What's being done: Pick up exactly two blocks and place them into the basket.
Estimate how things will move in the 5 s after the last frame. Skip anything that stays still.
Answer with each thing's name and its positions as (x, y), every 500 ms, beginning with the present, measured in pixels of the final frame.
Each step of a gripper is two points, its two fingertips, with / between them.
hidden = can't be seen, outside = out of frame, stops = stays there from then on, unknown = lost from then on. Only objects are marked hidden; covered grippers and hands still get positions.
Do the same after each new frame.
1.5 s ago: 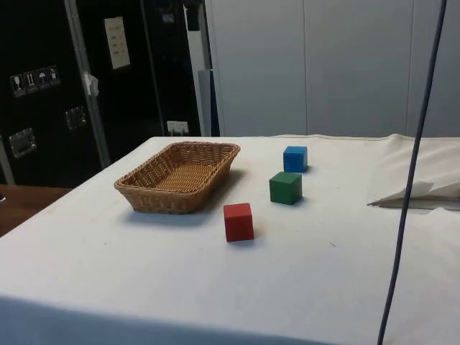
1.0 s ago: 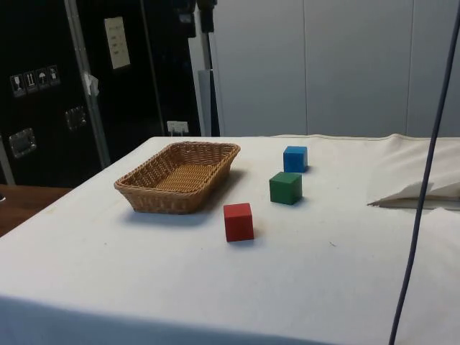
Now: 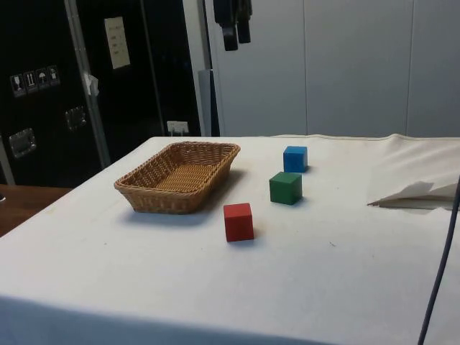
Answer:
robot gripper: (231, 50)/(245, 42) (247, 68)/(260, 57) (263, 86)/(276, 73) (275, 103)/(289, 89) (277, 124)/(295, 107) (279, 145)/(299, 127) (281, 161)/(301, 141) (282, 175)/(302, 155) (282, 182)/(302, 163) (282, 180)/(302, 163) (282, 174)/(304, 157)

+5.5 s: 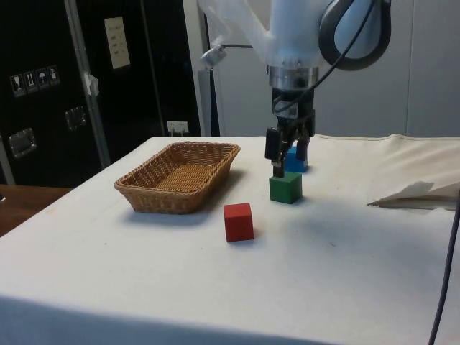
green block: (285, 188) (285, 188) (285, 188) (286, 186) (289, 183) (283, 177) (277, 167) (265, 161) (254, 155) (246, 149) (240, 144)
robot gripper: (278, 176)/(301, 160) (279, 187)/(300, 167) (283, 190)/(303, 169) (281, 192)/(299, 172) (282, 193)/(297, 178) (276, 186)/(291, 172) (270, 175)/(285, 161) (258, 169)/(273, 155) (247, 163)/(262, 150) (239, 157)/(254, 144) (233, 152)/(248, 139)

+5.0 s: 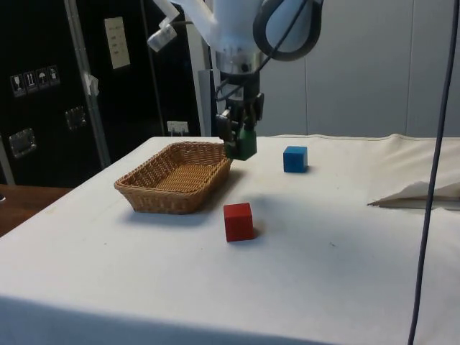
green block: (240, 144) (225, 136) (208, 135) (198, 146) (199, 159) (203, 170) stops
robot gripper: (233, 152)/(248, 139) (216, 144)/(232, 131) (200, 142)/(216, 130) (190, 152)/(207, 139) (191, 166)/(208, 153) (187, 172)/(213, 152) (182, 163)/(208, 145) (179, 145)/(205, 127) (187, 133)/(211, 115) (203, 128)/(224, 112) (220, 127)/(237, 112)

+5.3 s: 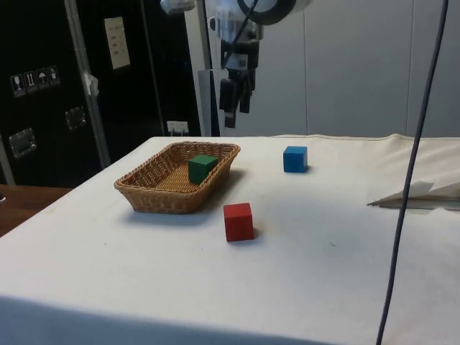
robot gripper: (230, 127)/(244, 112) (250, 129)/(261, 115) (271, 131)/(279, 118) (286, 133)/(293, 121) (293, 136)/(300, 124) (296, 139)/(302, 126) (296, 142)/(302, 129) (295, 146)/(302, 132) (294, 149)/(301, 135) stops

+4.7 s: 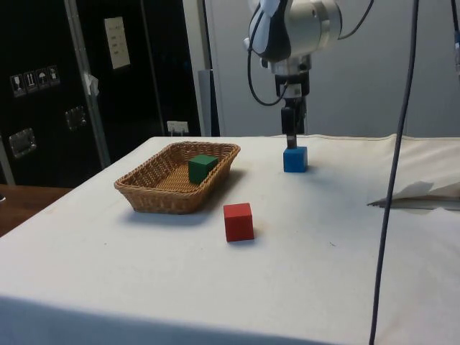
blue block: (295, 160) (295, 160) (295, 160) (295, 160) (295, 160) (295, 160) (295, 158) (293, 155) (286, 145) (280, 135) (275, 130)
robot gripper: (292, 148)/(300, 133) (293, 152)/(300, 137) (293, 155)/(300, 139) (295, 160)/(304, 144) (295, 162)/(304, 146) (292, 162)/(302, 146) (291, 162)/(300, 148) (291, 159)/(296, 149) (285, 150)/(289, 140) (279, 141)/(282, 131) (274, 136)/(277, 127)

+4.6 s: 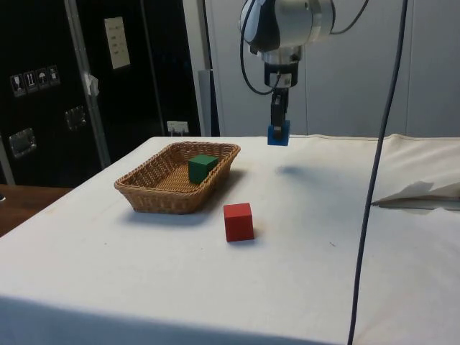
blue block: (279, 133) (274, 129) (268, 126) (253, 121) (237, 115) (218, 113) (199, 118) (181, 133) (170, 154) (170, 172) (171, 181)
robot gripper: (277, 139)/(281, 129) (273, 135)/(276, 126) (268, 131)/(269, 122) (253, 126)/(254, 117) (237, 120)/(238, 111) (218, 119)/(219, 109) (198, 124)/(200, 114) (180, 139)/(183, 129) (167, 159)/(173, 148) (163, 177)/(173, 163) (160, 184)/(173, 166)

